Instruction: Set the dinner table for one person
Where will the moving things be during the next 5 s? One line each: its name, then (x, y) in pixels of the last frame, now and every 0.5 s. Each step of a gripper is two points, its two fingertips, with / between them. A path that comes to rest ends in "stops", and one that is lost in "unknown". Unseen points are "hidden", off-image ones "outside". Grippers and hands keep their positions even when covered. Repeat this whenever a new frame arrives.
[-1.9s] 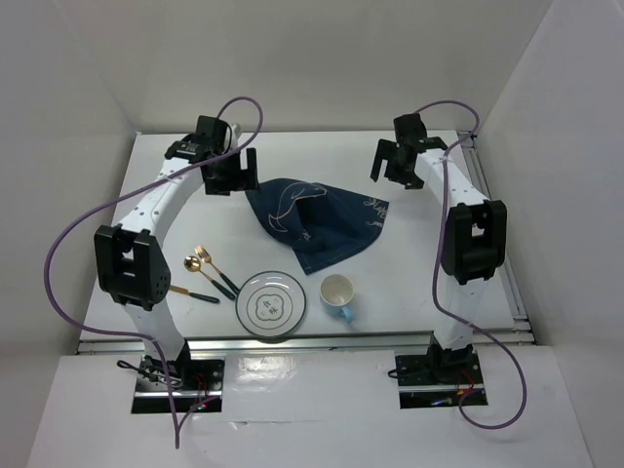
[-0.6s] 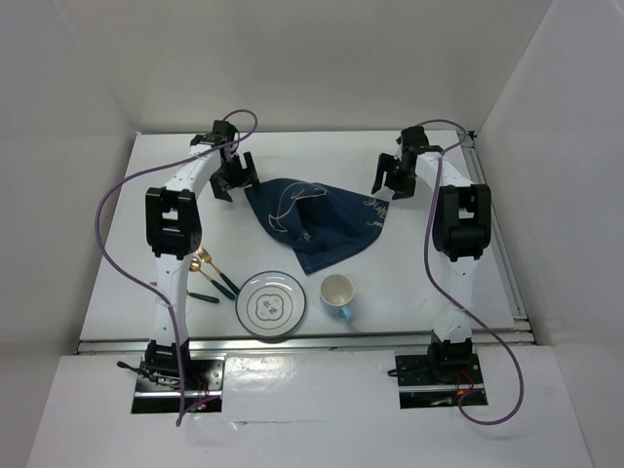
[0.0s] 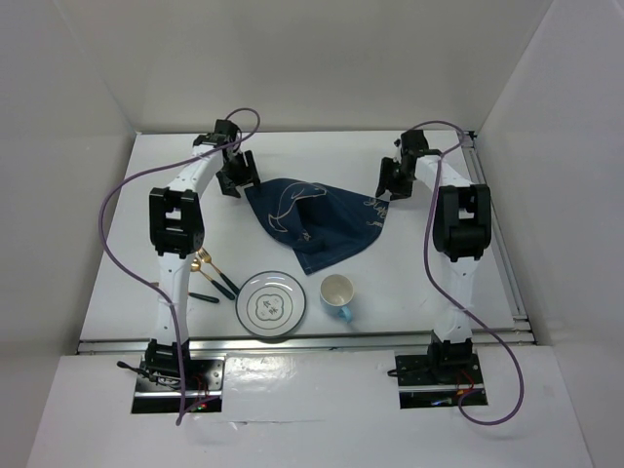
navy placemat with fish print: (317, 220) (318, 221) (320, 222) (321, 222) (321, 222) (319, 222) (316, 210) (312, 192) (308, 174) (307, 174) (312, 200)
robot's left gripper: (240, 197)/(260, 190) (255, 195)/(255, 195) (247, 186)/(247, 186) (235, 170)/(251, 163) (242, 199)/(264, 193) (245, 199)/(265, 193) (263, 196)/(263, 196) (243, 166)/(243, 166) (228, 130)/(228, 130) (211, 125)/(211, 125) (227, 139)/(243, 132)
robot's right gripper: (376, 196)/(390, 199) (378, 200)/(378, 200) (382, 193)/(382, 193) (377, 188)/(396, 190) (379, 200)/(401, 202) (381, 208)/(392, 210) (385, 210)/(385, 210) (387, 186)/(387, 186) (401, 142)/(401, 142) (417, 121)/(417, 121) (384, 135)/(397, 138)

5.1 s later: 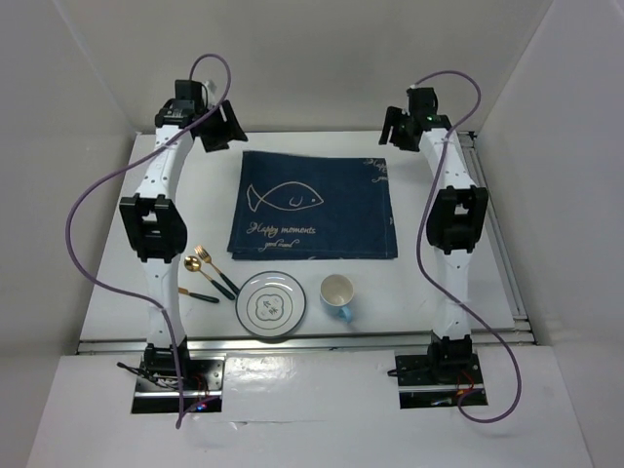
robot's left gripper: (228, 146)/(246, 137) (226, 211)/(236, 207) (224, 241)/(237, 234) (230, 243)/(232, 242) (230, 223)/(230, 223) (230, 222)/(230, 222) (231, 219)/(231, 219) (232, 198)/(232, 198) (222, 236)/(241, 227) (218, 248)/(240, 240) (232, 244)/(232, 244)
robot's right gripper: (381, 141)/(400, 146) (387, 188)/(393, 190) (386, 219)/(394, 222) (387, 220)/(396, 224) (387, 236)/(396, 240) (385, 247)/(395, 252) (390, 253)/(390, 253) (396, 213)/(396, 213) (392, 226)/(399, 229) (388, 237)/(397, 242) (386, 250)/(396, 255)

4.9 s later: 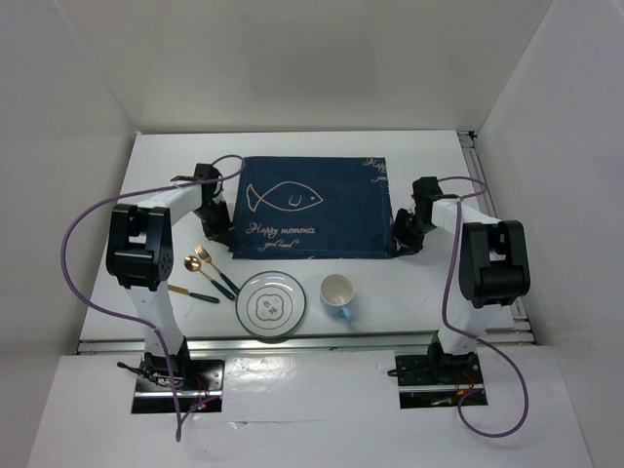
robot's left gripper: (232, 244)/(232, 244) (233, 239)/(233, 239) (233, 228)/(233, 228) (237, 212)/(237, 212) (237, 189)/(237, 189) (232, 231)/(240, 227) (237, 213)/(237, 213) (244, 239)/(244, 239) (239, 248)/(239, 248) (236, 250)/(236, 250) (219, 237)/(239, 231)
robot's right gripper: (386, 249)/(396, 254) (391, 254)/(391, 254) (391, 243)/(391, 243) (391, 227)/(391, 227) (396, 201)/(396, 201) (397, 231)/(405, 234) (395, 227)/(396, 227) (387, 241)/(387, 241) (384, 247)/(384, 247) (384, 257)/(384, 257) (378, 224)/(402, 234)

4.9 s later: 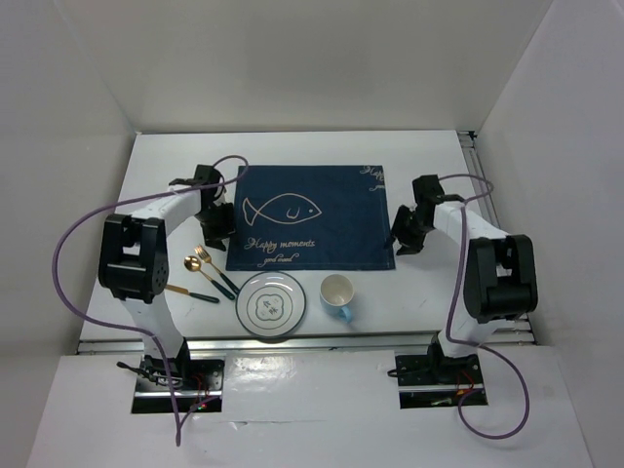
light blue mug: (337, 295) (337, 295) (337, 295) (341, 266) (363, 215) (369, 170) stops
white patterned plate: (270, 304) (270, 304) (270, 304) (270, 304) (270, 304) (270, 304) (270, 304) (270, 304) (270, 304) (277, 302) (286, 299)
robot's left gripper: (224, 249)/(239, 244) (206, 202)/(233, 194) (205, 214)/(233, 206) (205, 214)/(235, 204) (210, 216)/(241, 208) (218, 274)/(248, 268) (226, 291)/(256, 283) (227, 298)/(258, 289) (228, 317)/(256, 305) (240, 317)/(259, 306) (255, 308)/(255, 308)
robot's right gripper: (385, 246)/(397, 252) (342, 261)/(368, 259) (342, 290)/(354, 288) (355, 279)/(357, 279) (382, 198)/(384, 198) (383, 165)/(384, 166) (380, 163)/(382, 163) (372, 166)/(388, 170) (368, 157)/(394, 164) (381, 162)/(410, 169) (384, 170)/(414, 177)

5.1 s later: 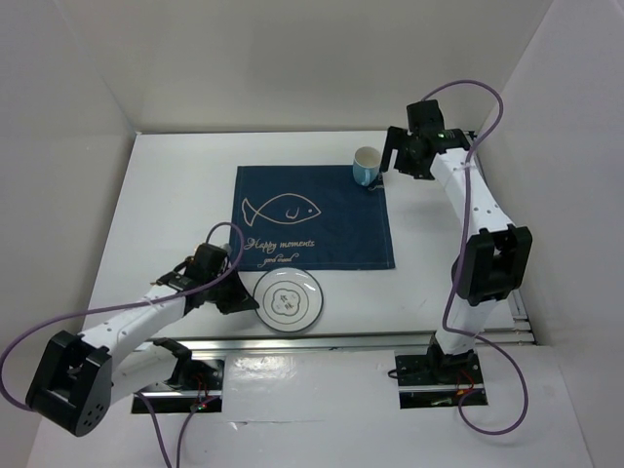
white patterned plate: (288, 299) (296, 275) (301, 239) (308, 216) stops
robot's left gripper: (255, 305)/(255, 305) (260, 287)/(260, 287) (268, 238)/(268, 238) (281, 215)/(281, 215) (284, 214)/(287, 212) (264, 216)/(288, 206) (168, 205)/(199, 186) (138, 219)/(168, 195) stops
robot's right gripper: (386, 169)/(415, 176) (389, 167)/(419, 173) (395, 164)/(426, 171) (401, 176)/(432, 184) (401, 177)/(432, 185) (389, 175)/(421, 181) (266, 244)/(291, 234) (221, 290)/(234, 279) (223, 283)/(232, 276) (226, 284)/(230, 281) (225, 268)/(228, 266)

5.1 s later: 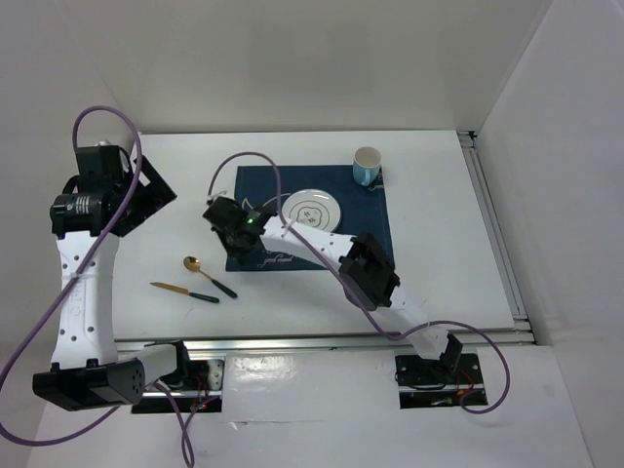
gold spoon with dark handle: (210, 277) (208, 278) (209, 277) (208, 278) (208, 278) (208, 278) (210, 275) (264, 246) (332, 215) (367, 219) (369, 224)
robot's left gripper: (141, 218)/(172, 196) (155, 235)/(184, 214) (154, 235)/(183, 213) (156, 253)/(185, 231) (134, 228)/(164, 204) (134, 231)/(164, 207) (135, 233)/(165, 209) (142, 242)/(171, 218) (181, 306)/(203, 281) (191, 311)/(209, 287) (196, 308)/(211, 288)
robot's right gripper: (234, 254)/(237, 252) (270, 213)/(273, 213) (265, 219)/(269, 220) (261, 228)/(275, 229) (218, 302)/(230, 288) (219, 291)/(229, 280) (224, 287)/(228, 283) (239, 248)/(244, 244) (342, 228)/(348, 228) (371, 232)/(377, 233) (368, 239)/(373, 240)

